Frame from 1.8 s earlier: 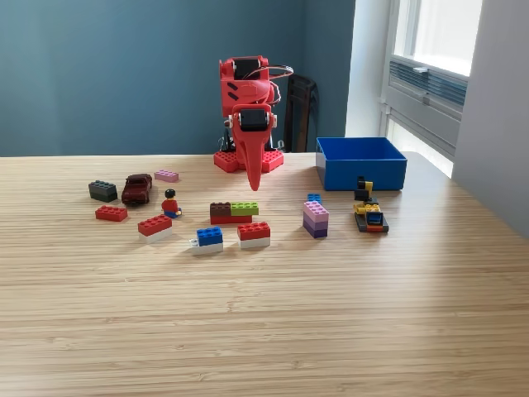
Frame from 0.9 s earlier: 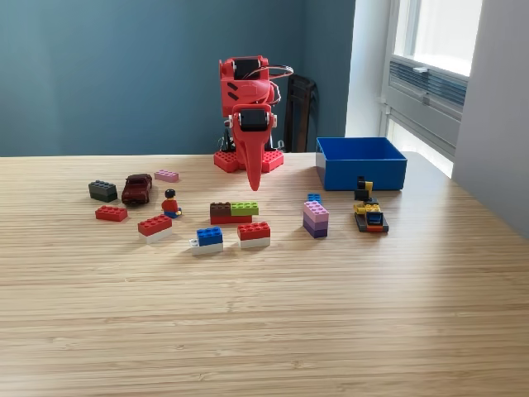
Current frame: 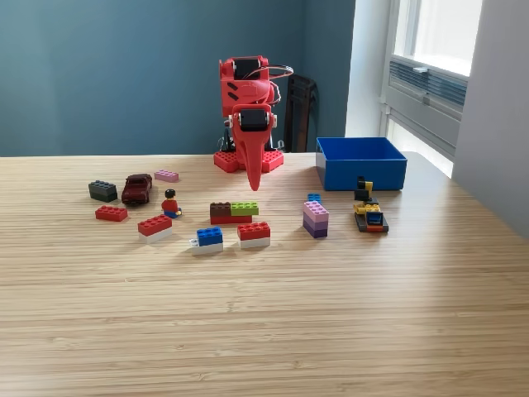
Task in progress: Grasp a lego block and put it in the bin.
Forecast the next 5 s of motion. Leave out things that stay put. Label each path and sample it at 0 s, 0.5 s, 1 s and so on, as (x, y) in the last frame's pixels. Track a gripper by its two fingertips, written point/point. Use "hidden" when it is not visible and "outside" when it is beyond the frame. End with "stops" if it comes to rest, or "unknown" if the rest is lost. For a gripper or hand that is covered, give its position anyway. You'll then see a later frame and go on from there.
gripper: (254, 192)/(254, 192) (254, 192)/(254, 192) (254, 191)/(254, 191) (252, 164)/(252, 164) (233, 158)/(233, 158) (188, 169)/(169, 167) (162, 171)/(132, 172) (144, 155)/(114, 158) (130, 155)/(101, 159) (124, 158)/(95, 165) (121, 175)/(92, 185)

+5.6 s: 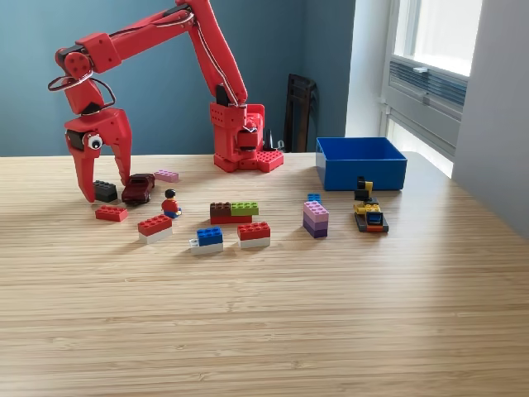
dark gray lego block: (103, 191) (106, 184) (109, 178) (112, 171) (112, 160) (187, 136) (331, 131) (358, 122) (361, 119) hidden hidden
gripper: (123, 189)/(98, 201) (122, 195)/(101, 205) (121, 197)/(115, 199) (125, 180)/(119, 183) (124, 168)/(117, 170) (205, 145)/(201, 147) (339, 137)/(341, 139) (362, 126)/(367, 128) (363, 124)/(371, 126) (363, 125)/(382, 129) (344, 137)/(344, 137)

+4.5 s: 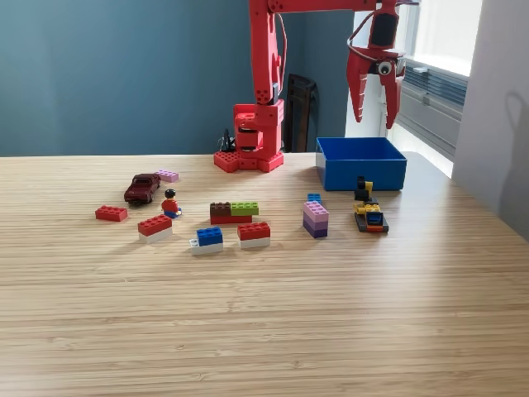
gripper: (363, 125)/(382, 129) (344, 137)/(344, 137) (274, 148)/(274, 148) (237, 154)/(237, 154) (238, 154)/(238, 154) (237, 159)/(237, 159) (219, 163)/(219, 163) (273, 164)/(273, 164) (317, 175)/(318, 175) (324, 178)/(346, 180) (331, 186)/(365, 190)

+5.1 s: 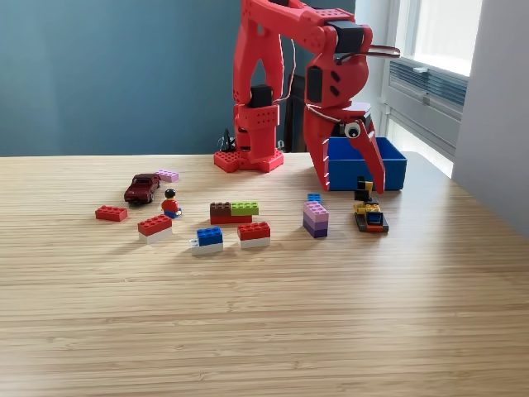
yellow and black lego vehicle: (369, 208) (369, 208) (370, 208) (371, 208) (371, 203) (380, 177) (382, 154) (384, 134) (383, 120) (380, 119) (369, 163)
gripper: (330, 193)/(369, 199) (340, 209)/(388, 218) (355, 218)/(396, 226) (360, 219)/(379, 223) (359, 218)/(377, 223) (370, 194)/(389, 197) (377, 168)/(395, 170) (377, 144)/(395, 148) (377, 131)/(394, 134) (372, 131)/(389, 134) (371, 131)/(396, 136)

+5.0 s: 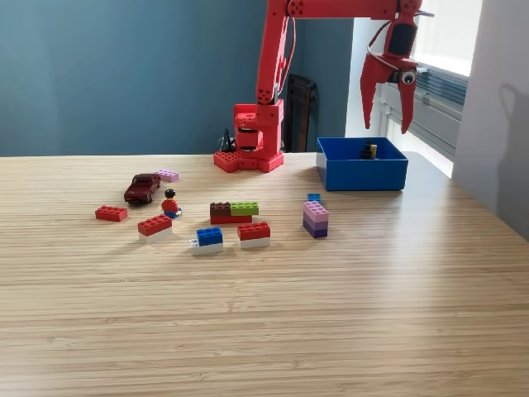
gripper: (371, 131)/(396, 136) (388, 127)/(389, 127) (348, 140)/(348, 140) (336, 151)/(336, 151) (326, 154)/(326, 154) (304, 160)/(304, 160) (301, 160)/(301, 161) (300, 171)/(300, 171) (324, 183)/(324, 183) (316, 189)/(310, 190) (323, 195)/(294, 202)

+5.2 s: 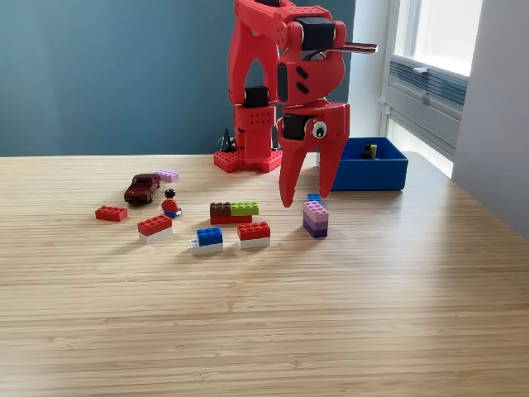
pink and purple lego stack: (316, 219) (316, 219) (314, 220) (313, 220) (314, 217) (321, 208) (327, 199) (361, 141) (388, 134) (380, 139) (388, 160)
gripper: (323, 201)/(295, 208) (339, 203)/(313, 210) (323, 209)/(292, 216) (322, 216)/(297, 222) (331, 219)/(305, 227) (323, 220)/(317, 222) (325, 201)/(321, 203) (350, 141)/(349, 142) (387, 136)/(391, 137) (370, 139)/(375, 141) (378, 135)/(408, 146)

